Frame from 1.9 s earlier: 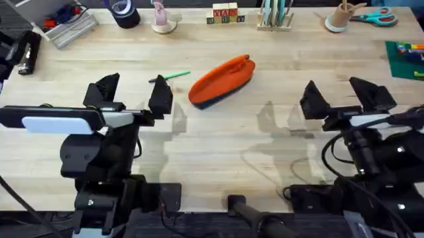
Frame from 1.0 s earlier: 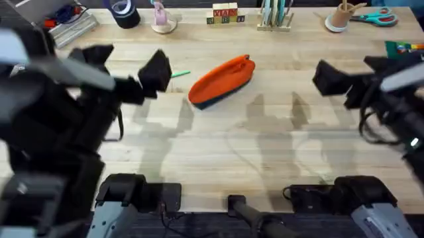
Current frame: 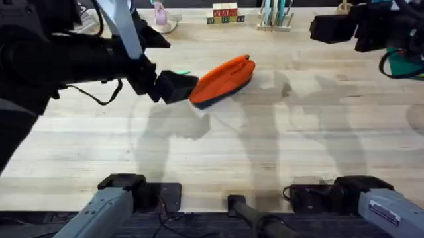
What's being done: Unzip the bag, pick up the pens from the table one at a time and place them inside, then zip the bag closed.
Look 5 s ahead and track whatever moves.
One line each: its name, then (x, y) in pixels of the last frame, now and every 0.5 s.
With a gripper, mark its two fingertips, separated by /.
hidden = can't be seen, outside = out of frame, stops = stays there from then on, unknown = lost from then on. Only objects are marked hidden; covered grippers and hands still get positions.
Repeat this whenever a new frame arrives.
robot's left gripper: (170, 45)/(195, 74) (171, 47)/(192, 81) (168, 53)/(189, 86) (176, 70)/(192, 94) (189, 75)/(202, 94) (195, 77)/(207, 94) (195, 80)/(207, 97) (204, 89)/(204, 89) stops
robot's right gripper: (315, 23)/(354, 19) (315, 23)/(353, 19) (315, 23)/(353, 19) (315, 23)/(353, 18) (315, 25)/(353, 20) (314, 26)/(352, 21) (314, 26)/(352, 21) (314, 26)/(352, 21) (314, 26)/(351, 22) (299, 27)/(330, 34) (281, 48)/(310, 40)

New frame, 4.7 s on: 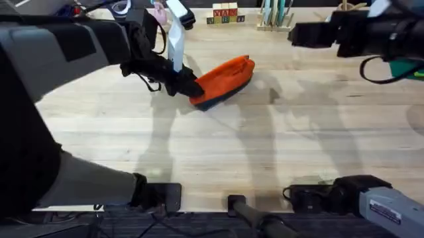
robot's right gripper: (293, 34)/(323, 34) (271, 54)/(293, 42) (267, 54)/(288, 39) (268, 53)/(288, 35) (270, 60)/(287, 27) (270, 62)/(286, 28) (265, 70)/(278, 41) (247, 83)/(256, 54) (241, 61)/(260, 48) (247, 43)/(268, 60) (251, 40)/(266, 68)

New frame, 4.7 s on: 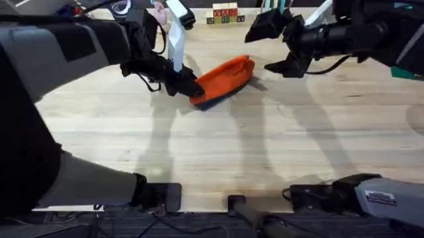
robot's right gripper: (249, 40)/(267, 64) (253, 39)/(268, 67) (241, 56)/(260, 77) (234, 61)/(250, 76) (239, 66)/(245, 71) (243, 68)/(243, 68) (242, 60)/(242, 60) (244, 50)/(244, 50) (243, 50)/(243, 50) (233, 55)/(233, 55) (216, 64)/(216, 64)

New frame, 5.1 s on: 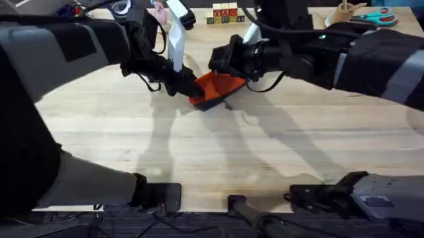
robot's left gripper: (204, 89)/(204, 89) (204, 89)/(204, 89) (203, 89)/(203, 89) (203, 89)/(203, 89) (203, 89)/(203, 89) (203, 89)/(203, 89) (197, 78)/(208, 97) (204, 69)/(215, 87) (187, 41)/(206, 61) (148, 30)/(184, 45) (141, 29)/(180, 44)
robot's right gripper: (213, 66)/(213, 66) (197, 72)/(197, 72) (190, 73)/(190, 73) (191, 73)/(191, 73) (213, 48)/(221, 46) (217, 41)/(245, 33) (224, 48)/(252, 40) (235, 41)/(263, 30) (240, 41)/(268, 27) (242, 50)/(266, 24) (245, 43)/(264, 21)

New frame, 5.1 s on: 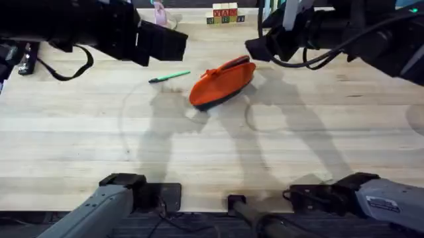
robot's right gripper: (247, 40)/(261, 25) (254, 35)/(254, 35) (256, 29)/(256, 29) (245, 27)/(245, 27) (237, 38)/(237, 38) (237, 55)/(236, 55) (231, 69)/(231, 69) (228, 73)/(228, 73) (235, 87)/(218, 63) stops

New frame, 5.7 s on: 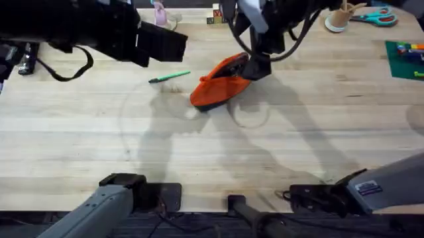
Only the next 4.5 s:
robot's left gripper: (141, 31)/(179, 45) (139, 28)/(178, 42) (134, 19)/(171, 46) (148, 30)/(169, 61) (158, 42)/(172, 70) (162, 44)/(174, 70) (165, 52)/(176, 75) (168, 61)/(178, 82) (171, 65)/(180, 85) (172, 70)/(181, 89)
robot's right gripper: (236, 71)/(234, 37) (250, 41)/(265, 9) (255, 40)/(273, 13) (255, 46)/(276, 24) (255, 48)/(277, 28) stops

